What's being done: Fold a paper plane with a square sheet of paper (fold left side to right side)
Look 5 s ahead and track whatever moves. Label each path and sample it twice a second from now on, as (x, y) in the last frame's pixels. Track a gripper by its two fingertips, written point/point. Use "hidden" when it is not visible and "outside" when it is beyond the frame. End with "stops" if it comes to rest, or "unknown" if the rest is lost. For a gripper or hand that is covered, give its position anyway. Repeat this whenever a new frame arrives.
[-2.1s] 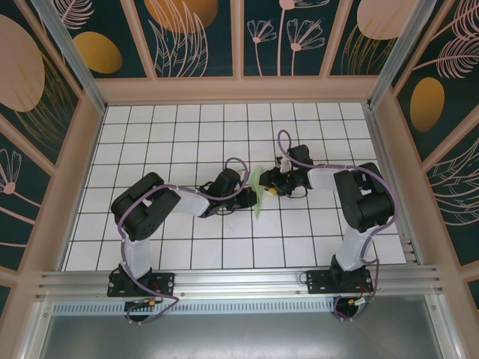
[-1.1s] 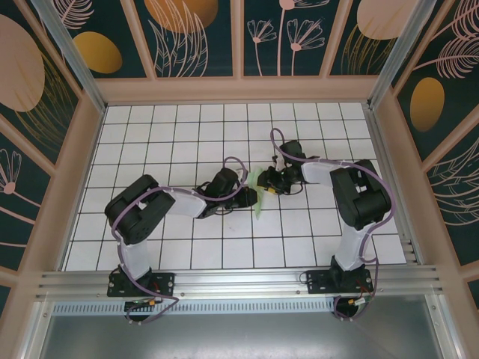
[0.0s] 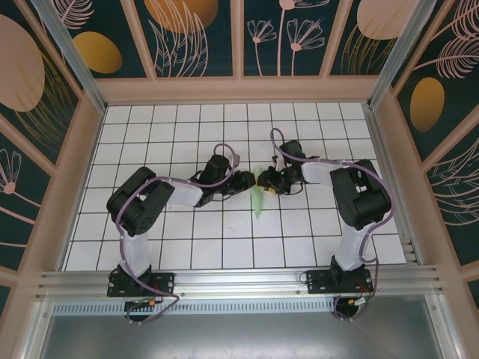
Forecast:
robot's right gripper: (258, 186)/(265, 190) (258, 186)/(265, 190) (258, 187)/(265, 190) (258, 187)/(265, 190) (258, 186)/(265, 190) (261, 191)/(268, 194) (258, 206)/(266, 207) (256, 206)/(263, 207) stops

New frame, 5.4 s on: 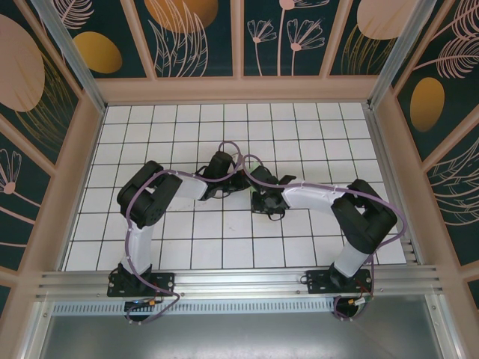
robot's right gripper: (260, 208)/(263, 208) (259, 204)/(263, 204) (261, 206)/(264, 206) (261, 207)/(263, 207) (261, 209)/(264, 209) (261, 209)/(264, 209) (264, 187)/(272, 188) (269, 165)/(276, 169) (265, 163)/(267, 164) (261, 164)/(262, 165) (262, 167)/(263, 167)

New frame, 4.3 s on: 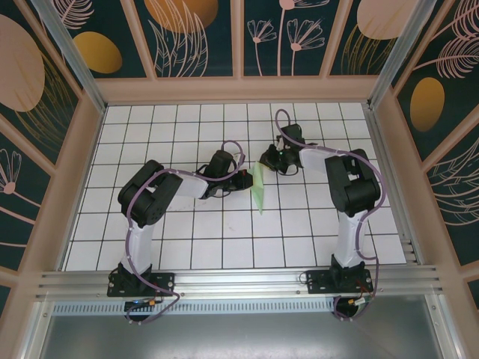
robot's right gripper: (261, 162)/(262, 164) (261, 166)/(262, 167) (262, 167)/(262, 167) (262, 167)/(262, 167) (261, 167)/(262, 167) (261, 165)/(264, 167) (266, 162)/(269, 163) (259, 197)/(261, 198) (256, 200)/(258, 201) stops

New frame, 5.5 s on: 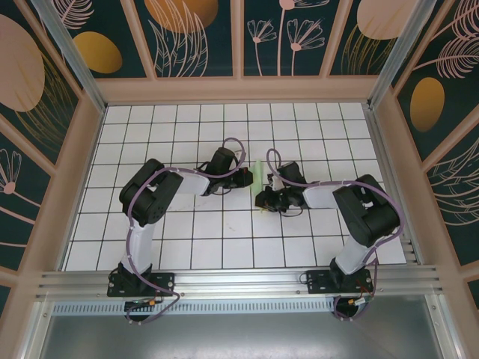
robot's right gripper: (255, 205)/(257, 206) (254, 209)/(256, 210) (261, 202)/(263, 203) (258, 184)/(261, 186) (257, 192)/(260, 192) (258, 195)/(261, 196) (261, 172)/(263, 174) (259, 175)/(261, 176) (262, 176)/(265, 177) (261, 168)/(263, 169) (257, 176)/(260, 177)

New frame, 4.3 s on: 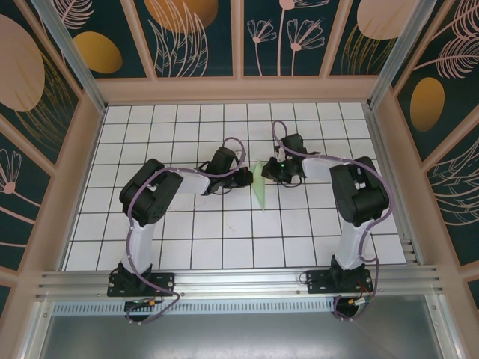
robot's left gripper: (251, 179)/(252, 179) (251, 179)/(252, 179) (243, 178)/(246, 178) (255, 188)/(259, 188) (259, 197)/(263, 197) (260, 199)/(263, 198) (261, 199)/(262, 199) (263, 198)/(264, 198) (264, 197)/(264, 197) (264, 195)/(265, 195) (264, 193)/(265, 193)
robot's right gripper: (263, 175)/(266, 176) (256, 173)/(259, 174) (257, 176)/(260, 177) (257, 176)/(260, 177) (257, 176)/(260, 177) (257, 175)/(260, 177) (267, 173)/(267, 173) (262, 187)/(263, 187) (261, 182)/(262, 182) (260, 179)/(261, 179) (260, 176)/(261, 176)

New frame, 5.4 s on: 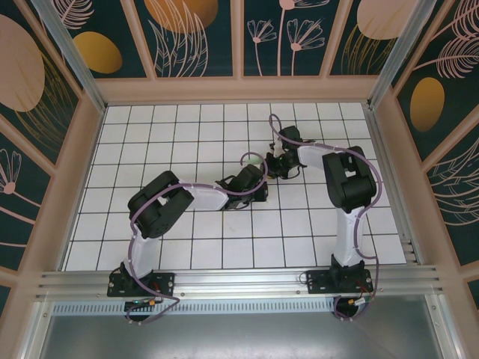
robot's left gripper: (264, 192)/(265, 192) (264, 192)/(265, 192) (264, 192)/(265, 192) (264, 192)/(265, 192) (264, 192)/(265, 192) (264, 192)/(265, 192) (264, 192)/(265, 192) (264, 192)/(265, 192) (264, 192)/(265, 192) (263, 195)/(269, 195) (218, 179)/(233, 176)
robot's right gripper: (260, 174)/(261, 174) (261, 170)/(262, 170) (266, 161)/(266, 161) (268, 155)/(269, 155) (260, 167)/(261, 167) (259, 158)/(259, 159) (259, 156)/(259, 157) (259, 153)/(260, 153) (267, 144)/(269, 144) (279, 144)/(286, 146) (263, 171)/(272, 172)

